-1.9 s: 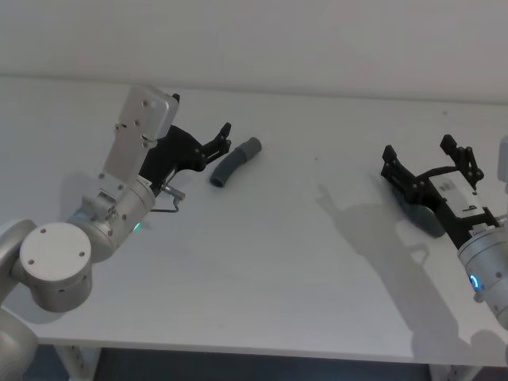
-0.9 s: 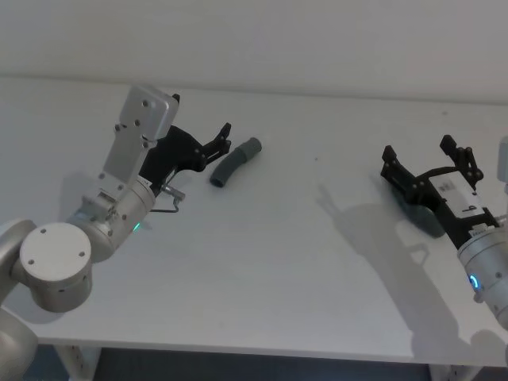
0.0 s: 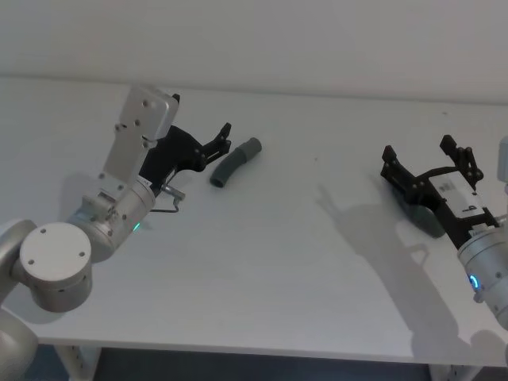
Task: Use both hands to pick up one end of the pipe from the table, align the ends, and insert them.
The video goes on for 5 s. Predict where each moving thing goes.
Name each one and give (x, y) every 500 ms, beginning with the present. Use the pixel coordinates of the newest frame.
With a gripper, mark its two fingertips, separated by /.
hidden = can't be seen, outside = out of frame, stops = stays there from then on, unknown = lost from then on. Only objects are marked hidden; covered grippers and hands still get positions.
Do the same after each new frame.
robot's left gripper: (179, 98)/(228, 127) (181, 105)/(228, 134) (189, 121)/(232, 149) (203, 135)/(242, 161) (208, 135)/(246, 159) (209, 134)/(245, 161) (214, 133)/(248, 161) (220, 133)/(252, 162) (224, 137)/(255, 164) (231, 142)/(253, 160) (235, 146)/(247, 156)

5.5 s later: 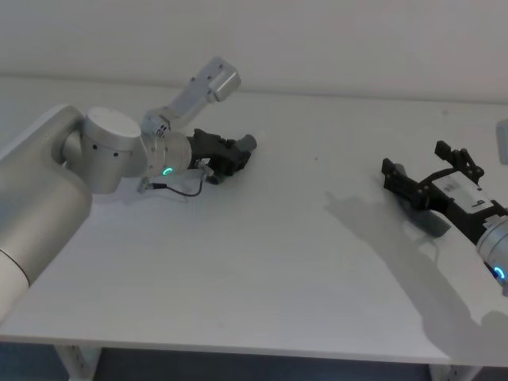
gray pipe with white connector: (234, 156) (234, 156) (234, 156) (234, 156) (234, 156) (234, 156) (234, 156) (234, 156) (237, 153) (243, 143) (250, 134)
gray corrugated pipe: (414, 203) (414, 203) (414, 203) (414, 203) (414, 203) (410, 203) (406, 202) (402, 201) (396, 194) (387, 179) (378, 164)
robot's left gripper: (235, 146)/(247, 156) (235, 146)/(247, 156) (235, 146)/(247, 156) (235, 146)/(247, 156) (235, 146)/(247, 156) (235, 146)/(247, 156) (235, 146)/(247, 156) (235, 146)/(247, 156) (235, 143)/(247, 153) (244, 124)/(255, 137) (258, 123)/(266, 138)
robot's right gripper: (386, 161)/(437, 143) (386, 184)/(431, 161) (387, 197)/(429, 174) (385, 204)/(427, 182) (379, 209)/(419, 188) (378, 208)/(412, 191) (388, 204)/(402, 197) (390, 203)/(401, 198) (387, 199)/(399, 193) (379, 175)/(390, 168) (371, 168)/(380, 158)

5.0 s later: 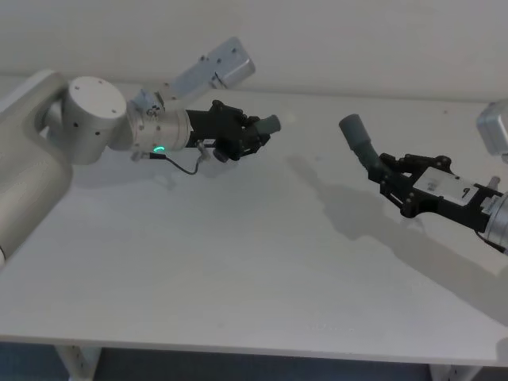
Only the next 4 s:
gray pipe with white connector: (250, 134) (252, 144) (257, 154) (264, 163) (270, 171) (277, 180) (276, 187) (276, 195) (275, 200)
gray corrugated pipe: (378, 164) (371, 179) (370, 206) (375, 213) (379, 220) (384, 227) (384, 223) (385, 220) (384, 218)
robot's left gripper: (258, 123)/(266, 138) (265, 135)/(269, 151) (271, 146)/(272, 163) (281, 157)/(280, 175) (292, 169)/(289, 187) (292, 176)/(289, 193) (293, 180)/(289, 197) (293, 188)/(289, 204) (294, 195)/(290, 211)
robot's right gripper: (371, 168)/(380, 158) (366, 186)/(372, 173) (369, 216)/(371, 201) (375, 231)/(374, 216) (380, 235)/(379, 220) (386, 237)/(385, 222) (387, 235)/(386, 220) (385, 229)/(385, 214) (385, 225)/(384, 210)

